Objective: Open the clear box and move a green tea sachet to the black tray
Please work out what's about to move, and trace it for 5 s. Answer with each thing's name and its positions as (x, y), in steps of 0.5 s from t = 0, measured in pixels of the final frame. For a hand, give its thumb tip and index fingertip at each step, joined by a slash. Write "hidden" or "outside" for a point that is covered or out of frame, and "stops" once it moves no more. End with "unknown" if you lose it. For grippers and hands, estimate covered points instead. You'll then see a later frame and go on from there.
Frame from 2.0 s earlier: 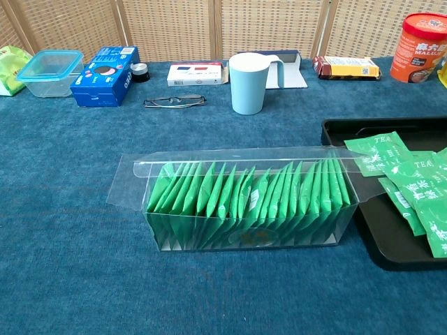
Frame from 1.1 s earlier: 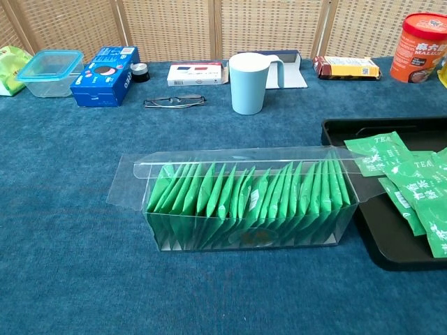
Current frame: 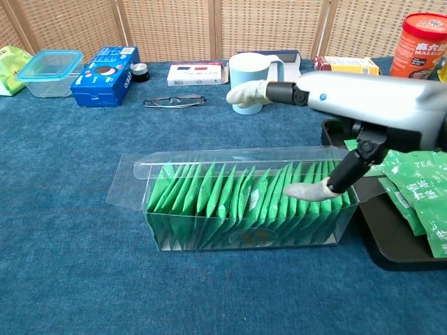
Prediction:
clear plastic tea box: (247, 198) (247, 198) (247, 195) (245, 179) (256, 160) (267, 154) (268, 159) (268, 163) stops
green tea sachet: (242, 204) (242, 204) (242, 204) (242, 204) (251, 188) (269, 191) stops
five-fingered robot hand: (285, 190)/(228, 98) (277, 189)/(224, 107) (276, 149)/(246, 134) (275, 120)/(261, 127) (281, 102)/(272, 112) (289, 88)/(284, 98) (287, 94)/(268, 94) (285, 114)/(250, 61) (287, 144)/(245, 99) (307, 163)/(263, 134) (317, 174)/(275, 157)

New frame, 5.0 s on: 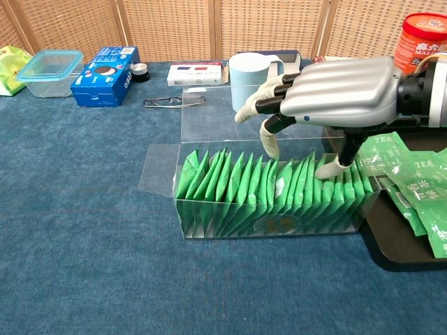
clear plastic tea box: (268, 164) (268, 165) (267, 167) (266, 171) (264, 173) (261, 172) (259, 167) stops
green tea sachet: (269, 193) (258, 193) (259, 194) (256, 195) (250, 195) (246, 191) (244, 181) (252, 157) (314, 103) (380, 53) (417, 64)
five-fingered robot hand: (317, 174)/(275, 157) (297, 176)/(251, 155) (295, 179)/(260, 162) (291, 182)/(264, 166) (282, 184)/(256, 167) (272, 180)/(258, 165) (270, 169)/(268, 155) (289, 145)/(295, 128) (346, 101)/(360, 82) (412, 56)/(431, 38) outside

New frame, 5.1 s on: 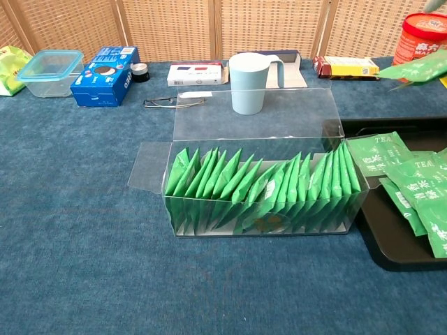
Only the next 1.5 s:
green tea sachet: (423, 68) (378, 163) stops

